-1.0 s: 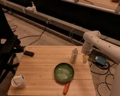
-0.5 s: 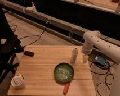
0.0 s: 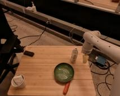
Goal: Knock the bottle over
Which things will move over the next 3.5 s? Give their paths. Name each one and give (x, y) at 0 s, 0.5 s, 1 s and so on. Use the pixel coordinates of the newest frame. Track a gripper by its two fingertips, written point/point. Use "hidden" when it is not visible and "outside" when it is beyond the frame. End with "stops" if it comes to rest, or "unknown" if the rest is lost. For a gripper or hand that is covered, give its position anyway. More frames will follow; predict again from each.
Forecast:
clear plastic bottle: (74, 55) (74, 55) (74, 55) (74, 55) (74, 55) (74, 55) (70, 58) (64, 54)
robot's right gripper: (84, 64)/(82, 54) (84, 64)/(82, 54) (83, 61)/(82, 57) (83, 58)/(83, 57) (83, 52)/(83, 51) (79, 53)/(79, 52) (76, 59)/(76, 59) (72, 60)/(72, 60)

